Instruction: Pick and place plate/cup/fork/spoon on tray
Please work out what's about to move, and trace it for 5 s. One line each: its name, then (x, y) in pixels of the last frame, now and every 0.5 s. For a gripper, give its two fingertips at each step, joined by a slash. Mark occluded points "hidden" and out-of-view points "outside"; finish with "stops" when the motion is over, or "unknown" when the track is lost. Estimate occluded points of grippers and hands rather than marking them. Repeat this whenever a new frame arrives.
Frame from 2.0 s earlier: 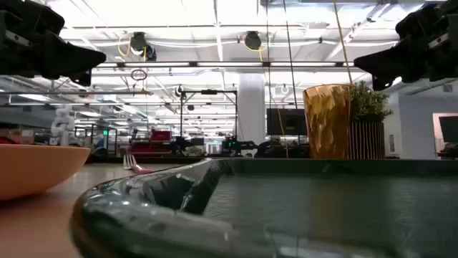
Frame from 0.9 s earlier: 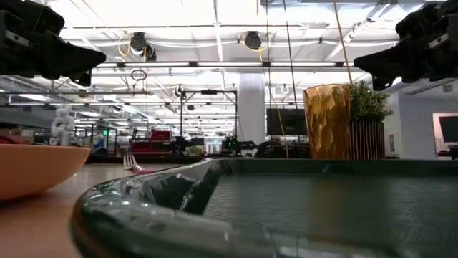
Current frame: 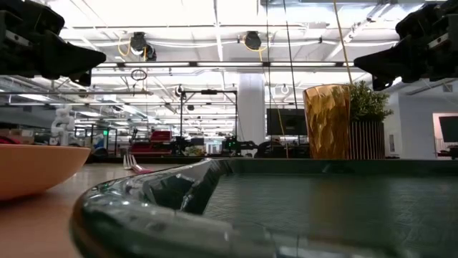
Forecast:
robot's right gripper: (355, 73)/(355, 73) (353, 75)/(353, 75) (351, 64)/(351, 64) (358, 15)/(358, 15) outside outside (333, 37)/(327, 46) (335, 63)/(327, 69) (337, 77)/(328, 81) (350, 104)/(340, 103) (346, 103)/(344, 103)

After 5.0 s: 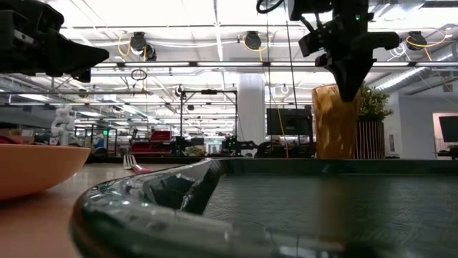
amber faceted cup: (336, 124) (359, 92) hidden hidden hidden hidden (456, 61) hidden hidden hidden hidden
robot's left gripper: (108, 54)/(107, 53) (109, 55)/(107, 54) (109, 54)/(107, 54) (109, 49)/(107, 48) (108, 36)/(107, 35) (108, 36)/(107, 35) (108, 36)/(107, 35) (108, 36)/(107, 35) (108, 36)/(107, 35) (106, 30)/(105, 28) (105, 3)/(103, 1)
robot's right gripper: (346, 103)/(344, 103) (366, 69)/(366, 69) (443, 16)/(443, 17) outside outside outside outside outside outside outside outside

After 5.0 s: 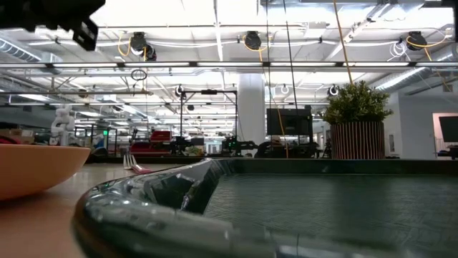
orange plate: (34, 170) (34, 170) (34, 170) (34, 170) (34, 170) (34, 170) (34, 170) (34, 170) (45, 133) (121, 43) (220, 19)
robot's right gripper: outside (383, 4)/(379, 21) outside outside/(329, 5) outside outside outside outside outside outside outside

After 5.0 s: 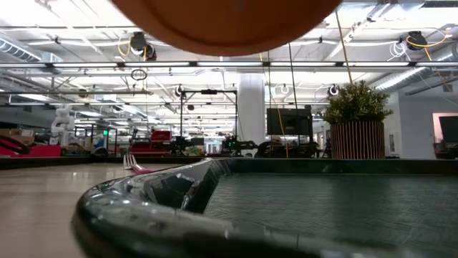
orange plate: (226, 19) (313, 24) (379, 56) (396, 105) (401, 128) (406, 153) (405, 162) (405, 162) (406, 162) (410, 162) (415, 161)
robot's left gripper: outside outside (396, 13)/(396, 13) (404, 104)/(403, 105) (409, 114)/(405, 119) (435, 78)/(430, 92) (345, 41)/(342, 42) (331, 101)/(331, 104) (318, 148)/(319, 151) (335, 151)/(336, 152) (330, 148)/(330, 149)

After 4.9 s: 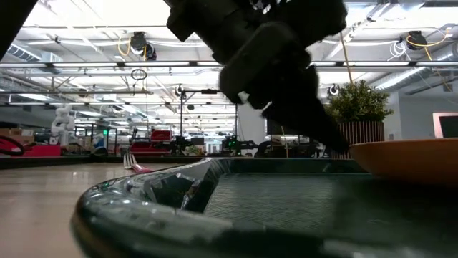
fork with pink handle: (139, 167) (139, 167) (139, 167) (139, 167) (139, 167) (139, 167) (141, 167) (144, 168) (148, 168) (164, 159) (203, 115)
robot's left gripper: (344, 148)/(344, 149) (239, 97)/(240, 97) (154, 123)/(156, 124) (101, 150)/(118, 162) (96, 158)/(120, 170) (123, 134)/(149, 136) (123, 156)/(151, 159) (134, 168)/(157, 170) (149, 168)/(155, 169) (168, 165)/(173, 165) (213, 128)/(217, 127)

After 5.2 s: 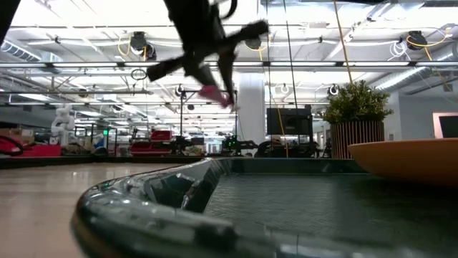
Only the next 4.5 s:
fork with pink handle: (218, 97) (272, 54) (292, 78) (310, 106) (327, 132) (334, 152) (321, 175) (318, 186) stops
dark green tray: (276, 208) (276, 208) (276, 208) (276, 208) (276, 208) (276, 208) (294, 208) (302, 208) stops
robot's left gripper: (229, 106)/(234, 104) (274, 67)/(279, 63) (323, 72)/(329, 65) (327, 112)/(334, 107) (315, 128)/(322, 123) (321, 158)/(329, 152) (309, 174)/(318, 168) (304, 172)/(319, 162) (295, 97)/(310, 87) (301, 85)/(318, 70)

